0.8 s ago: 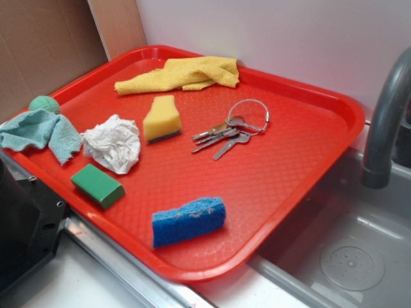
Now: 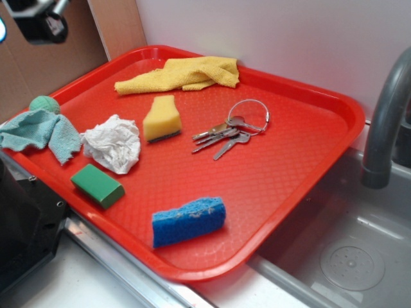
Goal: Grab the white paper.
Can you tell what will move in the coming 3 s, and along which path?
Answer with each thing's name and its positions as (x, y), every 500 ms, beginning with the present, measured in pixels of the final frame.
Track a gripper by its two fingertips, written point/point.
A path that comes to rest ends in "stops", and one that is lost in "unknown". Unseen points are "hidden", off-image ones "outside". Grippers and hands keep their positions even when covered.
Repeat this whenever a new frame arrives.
robot's right gripper: (10, 41)/(59, 40) (59, 82)/(106, 83) (100, 143)/(140, 152) (116, 144)/(136, 150) (112, 124)/(122, 129) (102, 26)/(114, 30) outside

